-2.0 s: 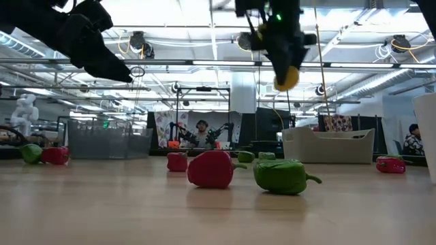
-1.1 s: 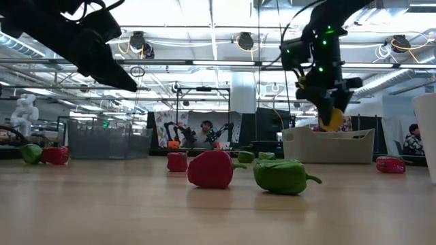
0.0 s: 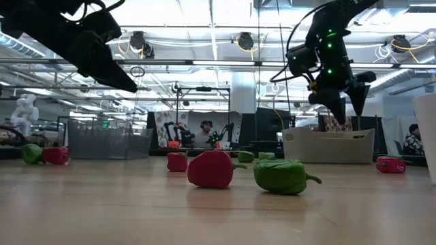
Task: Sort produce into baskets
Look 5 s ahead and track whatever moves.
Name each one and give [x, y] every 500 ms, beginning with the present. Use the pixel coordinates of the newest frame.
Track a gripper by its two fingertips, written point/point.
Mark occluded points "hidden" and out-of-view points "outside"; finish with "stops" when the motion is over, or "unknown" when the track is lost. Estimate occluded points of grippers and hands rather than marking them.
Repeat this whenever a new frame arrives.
red toy pepper: [55, 156] [55, 156] [55, 156] [55, 156] [55, 156] [55, 156] [55, 156] [58, 152] [119, 87] [128, 80] [123, 87]
green toy pepper: [31, 154] [31, 154] [31, 154] [31, 154] [31, 154] [31, 154] [31, 154] [30, 154] [18, 156] stops
robot's left gripper: [137, 90]/[136, 87] [138, 90]/[137, 87] [137, 90]/[137, 86] [127, 108]/[125, 95] [86, 118]/[82, 110] [67, 156]/[48, 159] [62, 161]/[42, 164] [58, 160]/[52, 161] [124, 85]/[121, 87] [127, 85]/[126, 86] [120, 91]/[121, 91]
robot's right gripper: [344, 124]/[359, 116] [290, 89]/[306, 88] [256, 48]/[274, 56] [260, 68]/[276, 69] [265, 86]/[278, 83] [257, 80]/[270, 80] stops

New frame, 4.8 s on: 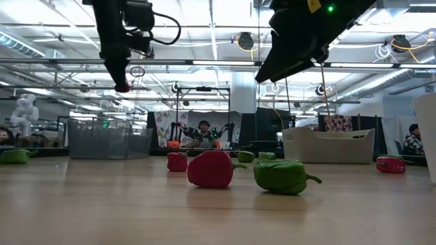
red toy pepper: [177, 162] [177, 162] [177, 162] [177, 162] [177, 162] [176, 154] [173, 142] [171, 129] [154, 120] [128, 113] [107, 108]
robot's left gripper: [121, 90]/[122, 90] [118, 91]/[119, 91] [137, 90]/[136, 83] [172, 78]/[153, 66] [195, 141]/[169, 143] [194, 158]/[169, 162] [190, 175]/[165, 180] [180, 170]/[169, 171] [151, 98]/[144, 99] [128, 92]/[126, 94] [116, 105]/[113, 107]

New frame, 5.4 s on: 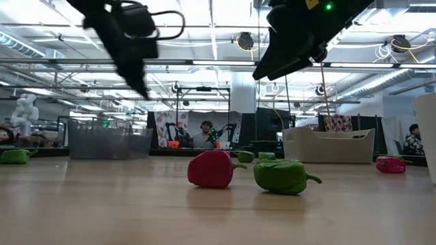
red toy pepper: hidden hidden hidden hidden hidden [187, 118] [123, 101] [110, 114] hidden hidden hidden
robot's left gripper: [150, 100]/[150, 98] [212, 129]/[216, 127] [219, 154]/[226, 154] [220, 161]/[227, 162] [222, 158]/[225, 158] [184, 115]/[185, 114] [117, 105]/[118, 105] [107, 116]/[109, 117] [137, 111]/[138, 108] [198, 99]/[194, 90] [287, 100]/[283, 95]
robot's right gripper: [255, 79]/[268, 80] [255, 79]/[268, 80] [256, 80]/[269, 80] [256, 80]/[269, 80] [256, 80]/[269, 80] [256, 80]/[268, 80] [255, 79]/[268, 79] [253, 77]/[266, 78] [253, 77]/[266, 78] [272, 96]/[279, 95] [343, 106]/[351, 99]

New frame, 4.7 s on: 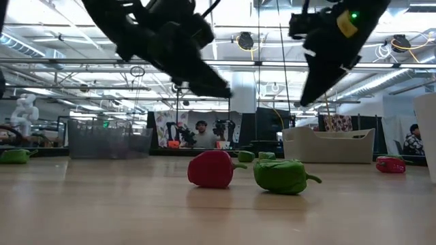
robot's left gripper: [233, 96]/[227, 87] [323, 108]/[326, 105] [365, 129]/[381, 123] [385, 138]/[413, 137] [394, 159]/[427, 164] [386, 165]/[417, 171] [389, 168]/[397, 170] [296, 112]/[298, 113] [194, 64]/[194, 62] [122, 96]/[124, 97] [111, 108]/[113, 110]
robot's right gripper: [302, 106]/[309, 103] [376, 107]/[388, 98] outside outside outside outside outside [415, 101]/outside [345, 73]/[364, 77] [334, 73]/[349, 75] [328, 77]/[343, 78]

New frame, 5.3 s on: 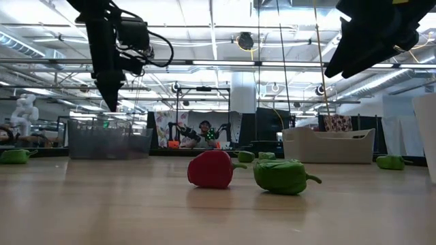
red toy pepper: [212, 169] [212, 169] [212, 169] [212, 169] [212, 169] [213, 169] [217, 169] [184, 70] [131, 63] [113, 102] [113, 143]
robot's left gripper: [111, 108]/[113, 111] [143, 98]/[139, 94] [191, 74]/[172, 63] [217, 130]/[179, 125] [233, 179]/[195, 185] [231, 182]/[202, 188] [224, 185]/[209, 187] [190, 79]/[183, 75] [124, 63]/[123, 64] [110, 94]/[108, 96] [119, 100]/[116, 102]
robot's right gripper: [328, 77]/[343, 78] [328, 77]/[343, 78] [326, 76]/[341, 77] [324, 76]/[339, 77] [322, 75]/[336, 77] [320, 75]/[334, 77] [320, 74]/[334, 77] [319, 74]/[333, 76] stops

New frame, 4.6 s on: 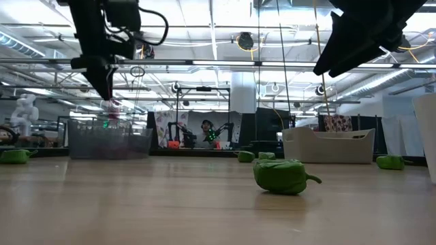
green toy pepper: [15, 157] [15, 157] [15, 157] [15, 157] [15, 157] [10, 157] [24, 157] [118, 108] [263, 50] [411, 9] hidden
red toy pepper: [111, 111] [113, 151] stops
robot's left gripper: [110, 97]/[107, 100] [123, 100]/[119, 101] [129, 84]/[119, 73] [60, 122]/[53, 119] [30, 146]/[19, 148] [7, 164]/outside [6, 164]/outside [126, 132]/[122, 125] [247, 93]/[243, 83] [429, 1]/outside outside
robot's right gripper: [317, 74]/[330, 77] [315, 75]/[329, 77] [310, 76]/[326, 78] [309, 75]/[323, 77] [309, 75]/[323, 77] [309, 75]/[323, 77] [308, 74]/[322, 76] [308, 74]/[322, 76] [318, 81]/[332, 79] [393, 50]/[392, 54] outside

